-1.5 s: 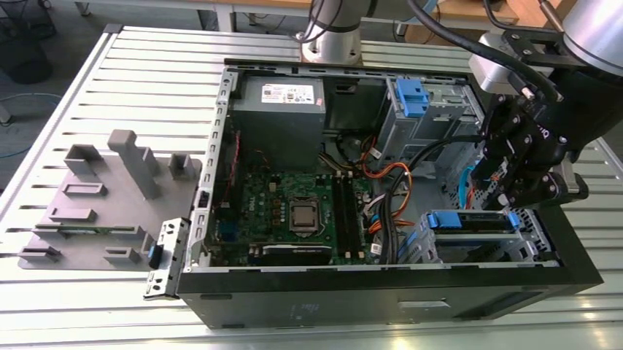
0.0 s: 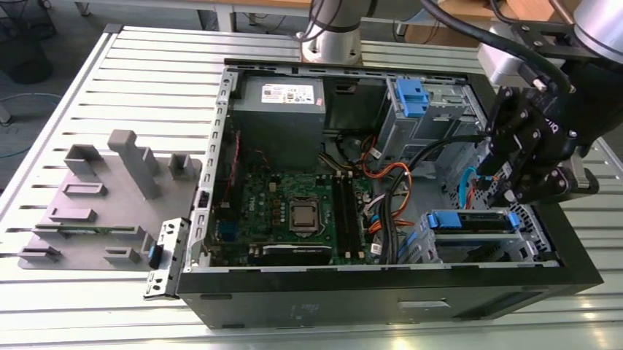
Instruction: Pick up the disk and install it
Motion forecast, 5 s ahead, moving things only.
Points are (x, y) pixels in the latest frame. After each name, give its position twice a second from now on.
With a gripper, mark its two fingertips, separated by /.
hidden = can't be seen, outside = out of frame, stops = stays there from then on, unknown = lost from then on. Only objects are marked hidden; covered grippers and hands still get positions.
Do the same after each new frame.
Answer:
black robot gripper: (477, 173)/(490, 205) (477, 174)/(489, 206) (476, 175)/(488, 206) (474, 177)/(486, 207) (475, 181)/(484, 205) (475, 185)/(482, 202) (476, 188)/(480, 200) (476, 191)/(479, 198) stops

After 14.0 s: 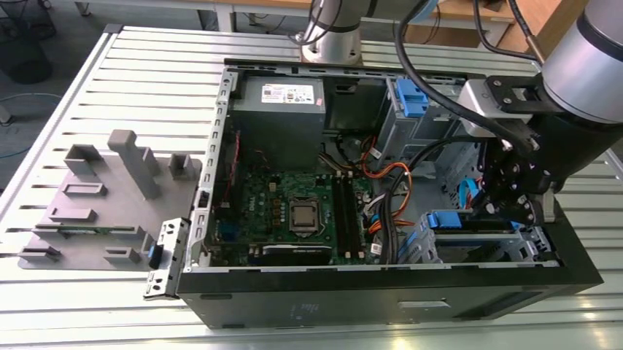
black robot gripper: (470, 206)/(472, 215) (470, 207)/(471, 216) (469, 207)/(471, 216) (468, 208)/(470, 217) (468, 209)/(469, 218) (468, 208)/(470, 217) (470, 206)/(472, 215) (471, 204)/(474, 213) (474, 202)/(477, 212) (479, 202)/(482, 212) (485, 201)/(489, 212)

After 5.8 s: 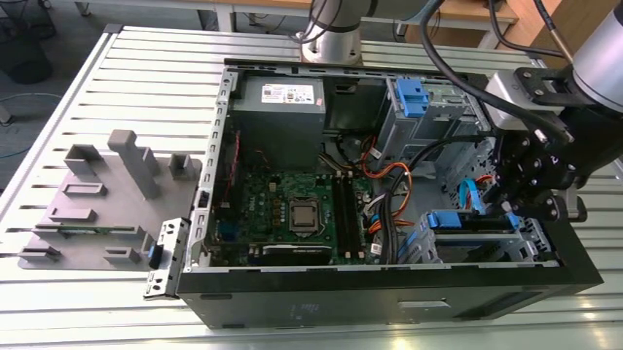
black robot gripper: (483, 201)/(487, 212) (483, 201)/(487, 212) (483, 201)/(487, 212) (483, 201)/(487, 211) (483, 200)/(487, 210) (483, 198)/(487, 209) (483, 197)/(487, 207) (484, 194)/(488, 205) (485, 191)/(489, 202) (483, 186)/(487, 197) (481, 182)/(485, 192)

